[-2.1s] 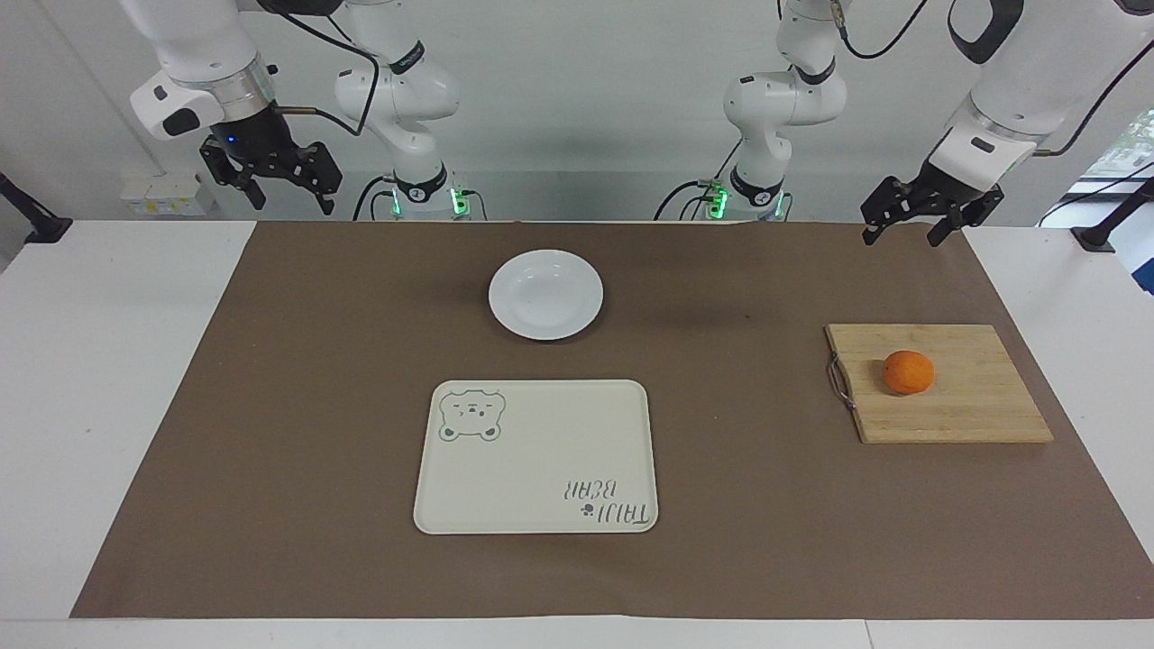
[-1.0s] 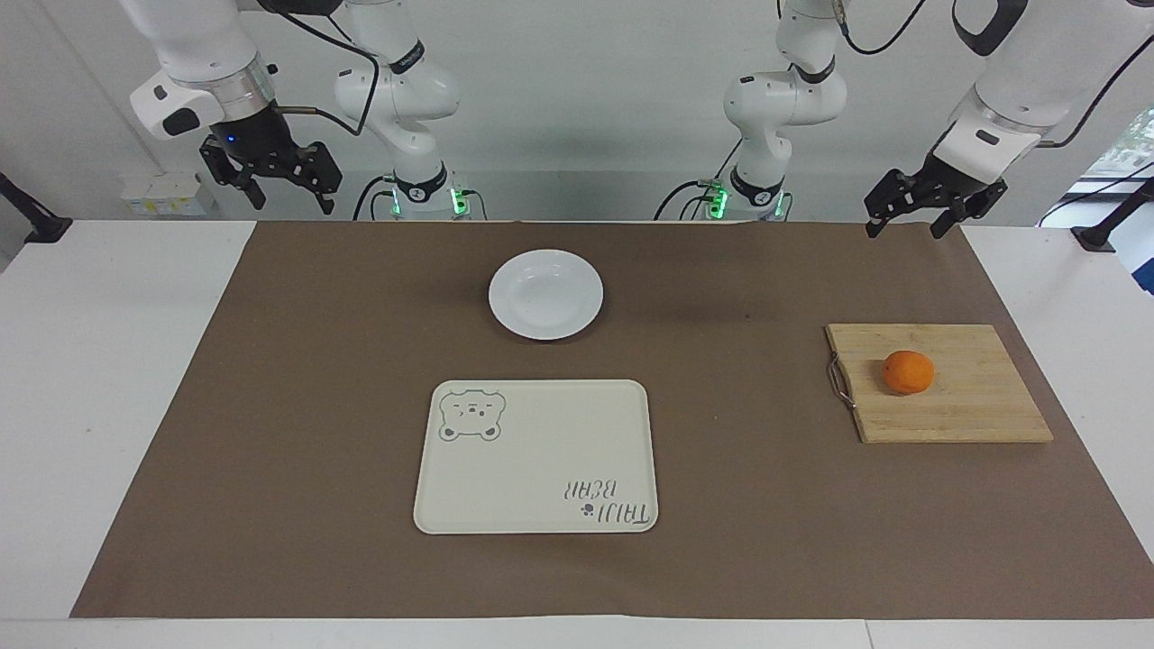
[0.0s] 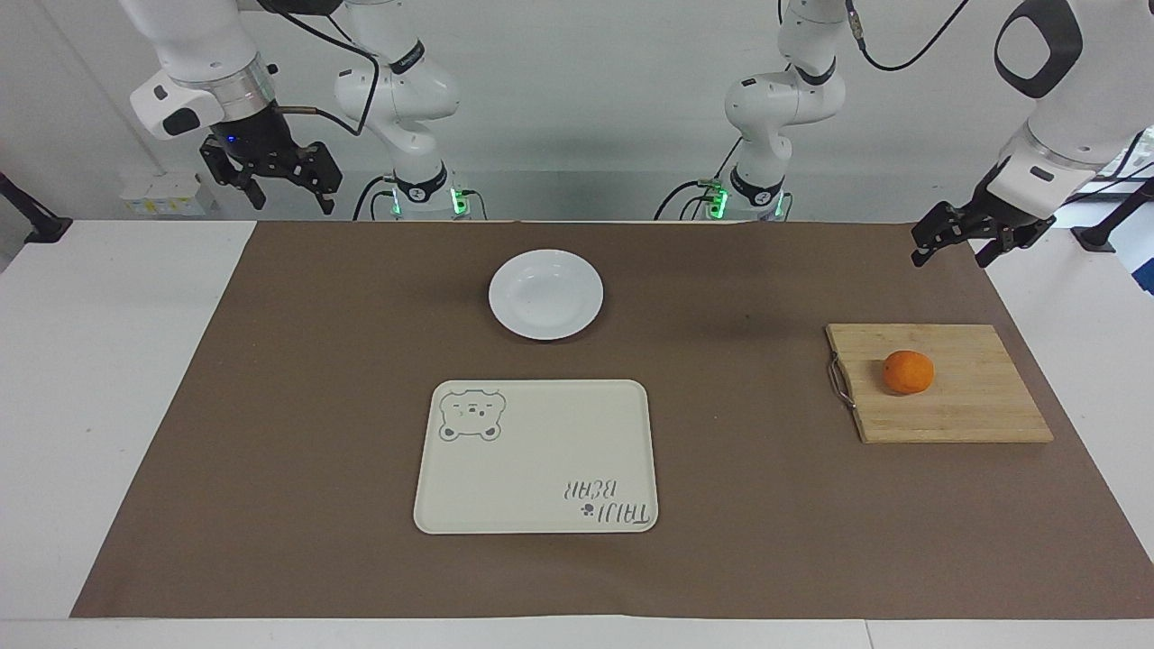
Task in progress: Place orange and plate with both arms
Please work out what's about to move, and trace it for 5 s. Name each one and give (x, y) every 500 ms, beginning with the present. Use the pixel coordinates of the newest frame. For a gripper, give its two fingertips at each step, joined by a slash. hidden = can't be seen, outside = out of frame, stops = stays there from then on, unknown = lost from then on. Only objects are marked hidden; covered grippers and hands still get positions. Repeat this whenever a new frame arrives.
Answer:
orange: (909, 371) (909, 371) (909, 371) (909, 372) (917, 364) (937, 322) (920, 279) (827, 273) (693, 278) (604, 286) (557, 290)
right gripper: (916, 265)/(981, 265) (923, 309)/(985, 313) (904, 349)/(961, 355) (885, 372)/(938, 378) (891, 366)/(944, 367) (907, 325)/(965, 322) (887, 283)/(951, 276) (794, 277)/(858, 268) (665, 281)/(721, 274) (581, 291)/(628, 285) (536, 296)/(579, 290)

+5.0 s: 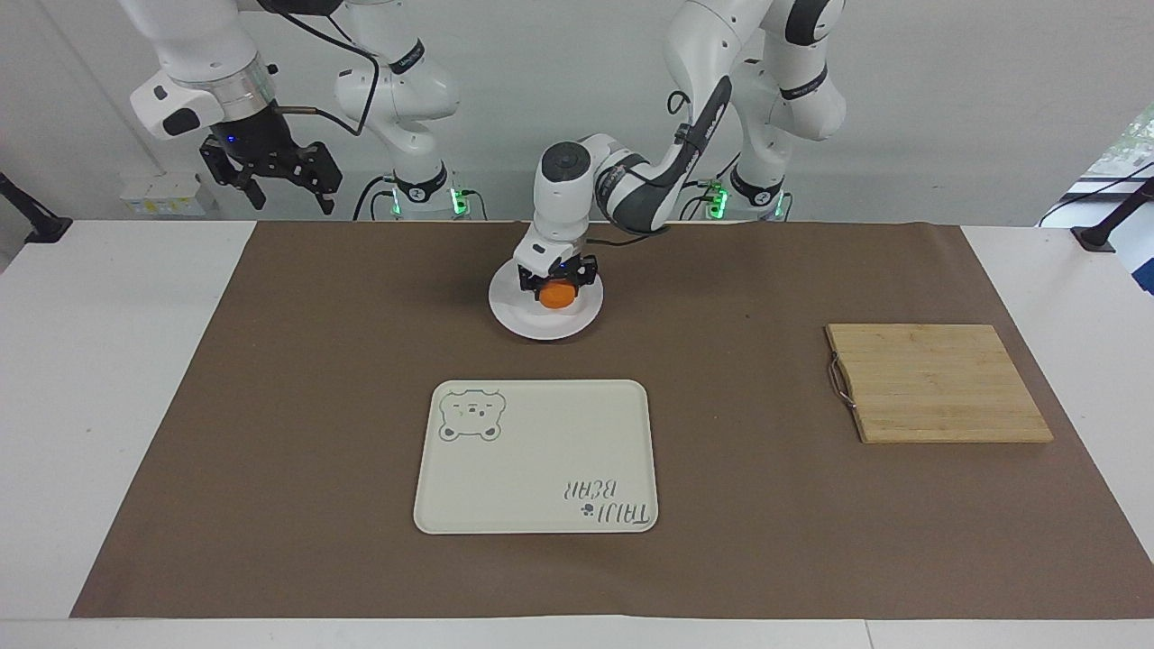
left gripper: (260, 207)/(328, 213) (260, 207)/(328, 213) (260, 207)/(328, 213) (260, 207)/(328, 213) (260, 207)/(328, 213) (278, 210)/(345, 210) (392, 287)/(439, 266) (444, 309)/(479, 287) (461, 313)/(491, 291) (485, 316)/(508, 295) (505, 307)/(520, 292)
right gripper: (536, 296)/(579, 290) (534, 303)/(584, 297) (613, 334)/(671, 330) (750, 332)/(810, 333) (798, 321)/(859, 324) (847, 294)/(913, 296) (883, 266)/(949, 266) stops

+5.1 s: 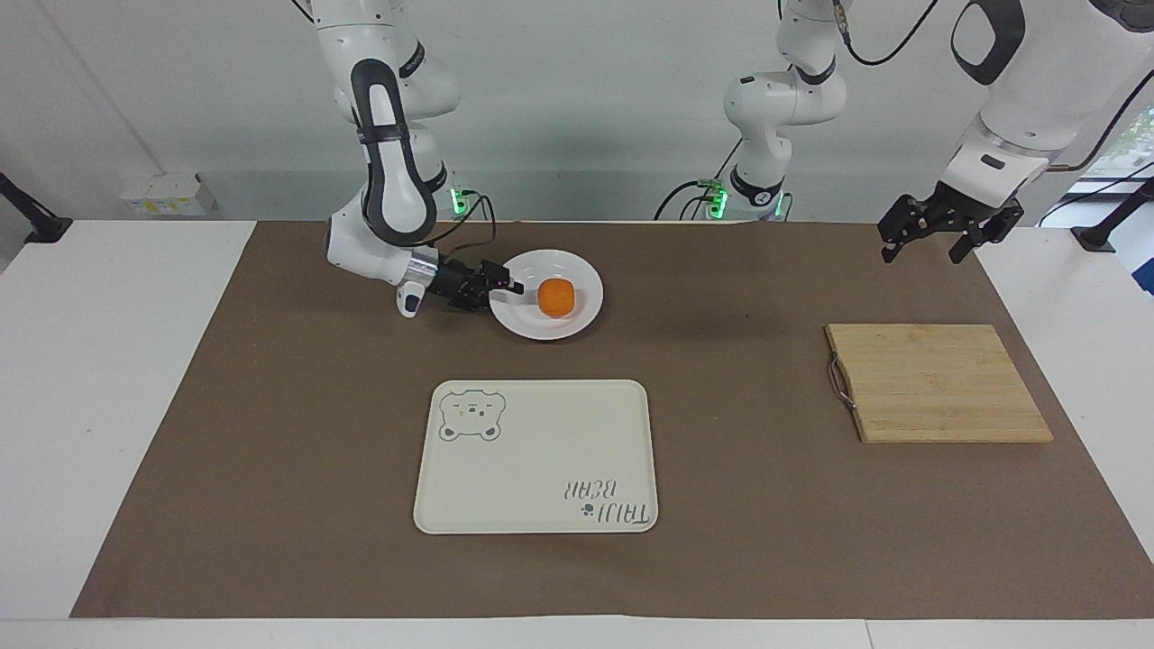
orange: (557, 297) (561, 296) (554, 306) (536, 324) (520, 346) (527, 404) (544, 456) (567, 446) (560, 433) stops
white plate: (546, 294) (551, 293) (554, 295) (551, 313) (548, 345) (548, 398) (544, 442) (540, 452) stops
left gripper: (510, 303)/(523, 290) (513, 303)/(523, 293) (512, 307)/(520, 300) (505, 324)/(512, 317) (496, 352)/(503, 344) (497, 402)/(504, 394) (494, 439)/(502, 433) (490, 448)/(498, 443) (488, 452)/(499, 445) (467, 452)/(498, 440) (410, 438)/(462, 423)

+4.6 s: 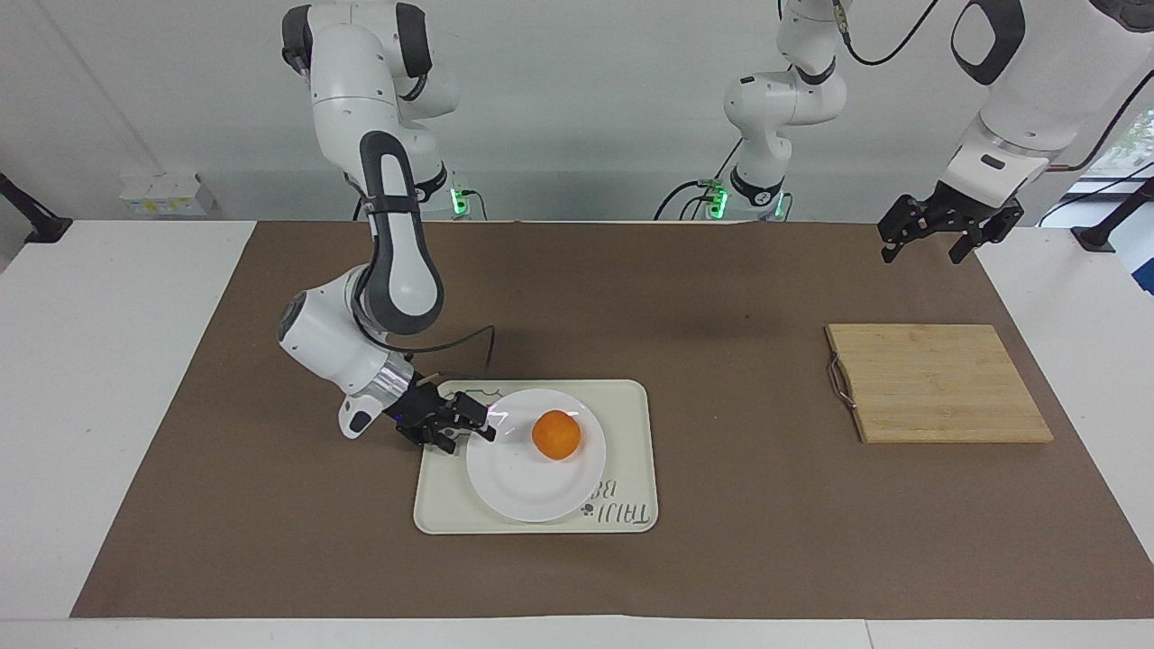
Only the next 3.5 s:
left gripper: (453, 451)/(494, 436) (393, 433)/(449, 418) (298, 349)/(363, 342) (245, 276)/(315, 272) (237, 239)/(308, 236) (239, 232)/(309, 230) (241, 228)/(312, 225) (242, 224)/(314, 220)

